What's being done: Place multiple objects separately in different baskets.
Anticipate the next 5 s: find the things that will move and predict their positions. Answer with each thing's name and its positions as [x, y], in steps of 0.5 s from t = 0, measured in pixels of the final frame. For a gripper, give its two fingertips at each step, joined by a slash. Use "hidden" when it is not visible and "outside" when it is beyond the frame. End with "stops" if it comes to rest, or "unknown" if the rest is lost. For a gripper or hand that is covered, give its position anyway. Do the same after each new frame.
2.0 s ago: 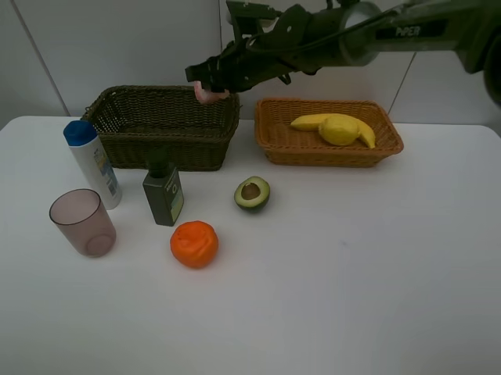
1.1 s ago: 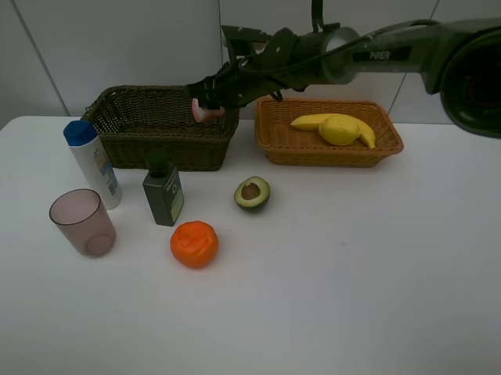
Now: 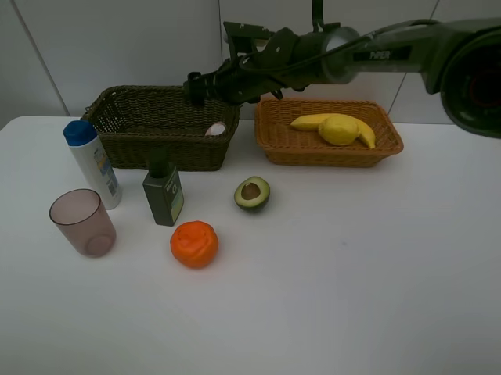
right gripper: [196, 105]/[233, 103] [197, 108]/[234, 105] [196, 106]/[233, 103] [195, 105]/[233, 101] [188, 92]/[232, 87] [195, 93]/[246, 88] [220, 125]/[272, 110] [228, 172]/[280, 156] [226, 192]/[278, 179] [230, 204]/[280, 190] [234, 207]/[282, 192]

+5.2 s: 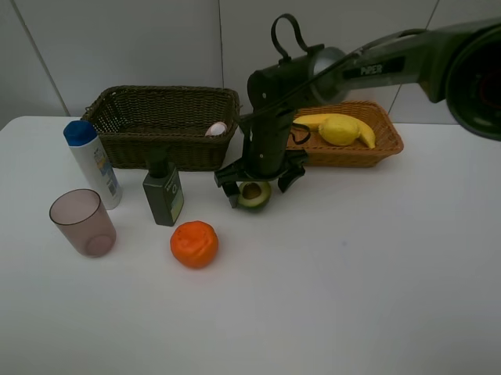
avocado half: [254, 194] [258, 193] [263, 193] [265, 190] [266, 181] [268, 171] [279, 146] [291, 118] [303, 93] [303, 107] [306, 115]
right gripper: [234, 207]/[283, 191] [241, 211]/[282, 197] [248, 211]/[280, 200] [250, 209]/[282, 198] [249, 201]/[283, 190] [249, 192]/[285, 181] [261, 165]/[296, 155] [274, 135]/[309, 125] [286, 109]/[321, 99] [285, 120]/[319, 111] [288, 128]/[320, 118]

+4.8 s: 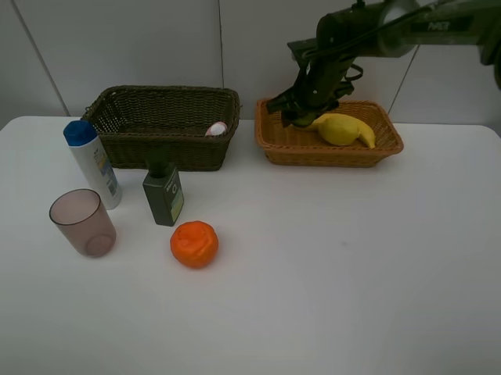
avocado half: [303, 114] [300, 123] [291, 128] stops
right gripper: [285, 127]/[318, 117] [288, 127]/[325, 116] [287, 127]/[328, 115] [279, 126]/[324, 116] [263, 124]/[310, 112] [233, 141]/[282, 119] [202, 170]/[252, 139] [181, 198]/[232, 160] [171, 221]/[221, 180] [170, 239]/[217, 197] [172, 255]/[217, 213]

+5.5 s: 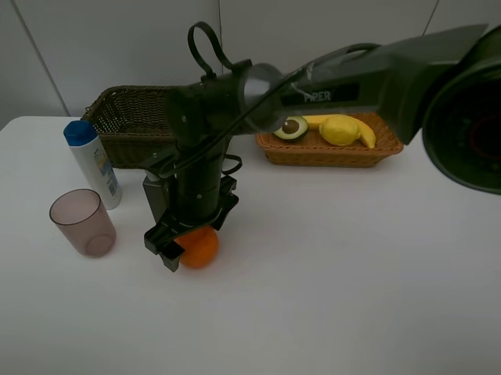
avocado half: [290, 128] [290, 128] [290, 128] [290, 128] [290, 128] hidden hidden [290, 128] [286, 126] [282, 124] [277, 121]
orange fruit: [194, 244] [194, 244] [195, 247] [199, 250] [206, 228] [249, 175] [296, 121] [322, 94] [318, 109] [313, 121] [308, 133]
right gripper: [174, 270]/[217, 229] [177, 267]/[214, 232] [180, 266]/[214, 234] [183, 268]/[217, 236] [190, 248]/[225, 214] [232, 191]/[268, 161] [279, 132]/[315, 109] [307, 101]/[340, 86] [306, 110]/[341, 94] [304, 114]/[343, 98] [302, 118]/[344, 102]

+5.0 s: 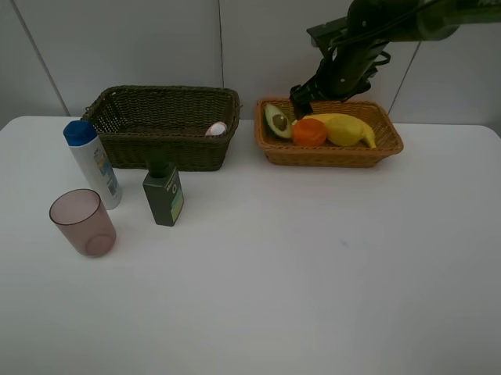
right gripper: [302, 118]/[344, 102] [307, 111]/[353, 95] [323, 96]/[374, 77] [369, 115]/[426, 97] [440, 180]/[499, 168] [473, 246]/[499, 242] outside outside outside outside outside

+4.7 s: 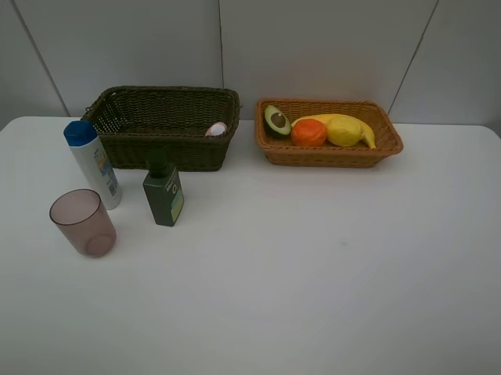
left gripper: outside outside outside outside outside outside outside [21, 124]/[78, 128] [41, 136]/[94, 139] [62, 147]/[110, 150] [75, 154]/[119, 157]

